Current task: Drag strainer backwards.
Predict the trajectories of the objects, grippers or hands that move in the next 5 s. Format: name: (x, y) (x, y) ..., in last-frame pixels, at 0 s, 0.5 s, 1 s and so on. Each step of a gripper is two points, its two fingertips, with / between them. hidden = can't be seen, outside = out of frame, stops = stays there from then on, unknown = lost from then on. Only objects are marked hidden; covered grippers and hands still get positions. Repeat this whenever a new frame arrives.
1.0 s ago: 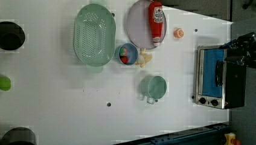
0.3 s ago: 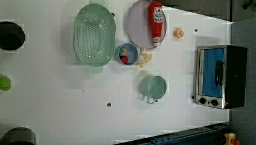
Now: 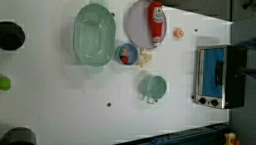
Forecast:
green oval strainer: (95, 35) (95, 35) (95, 35) (95, 35) (95, 35) (95, 39) (96, 47) (96, 54) (97, 66) (97, 79) (97, 91)
black robot gripper: (236, 46)/(238, 70) (144, 54)/(154, 76) (116, 48)/(123, 71) (104, 38)/(109, 60) (96, 39)/(99, 60) (91, 46)/(94, 67) (91, 54)/(95, 75) (89, 62)/(93, 82) (88, 73)/(90, 94) (87, 84)/(88, 106) (88, 96)/(88, 119)

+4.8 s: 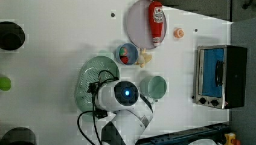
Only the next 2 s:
green oval strainer: (97, 86) (97, 98) (97, 102) (96, 105) (96, 107)
black robot gripper: (87, 91)/(87, 114) (89, 103)/(89, 126) (90, 103)/(92, 125) (90, 103)/(94, 125) (90, 103)/(95, 125)

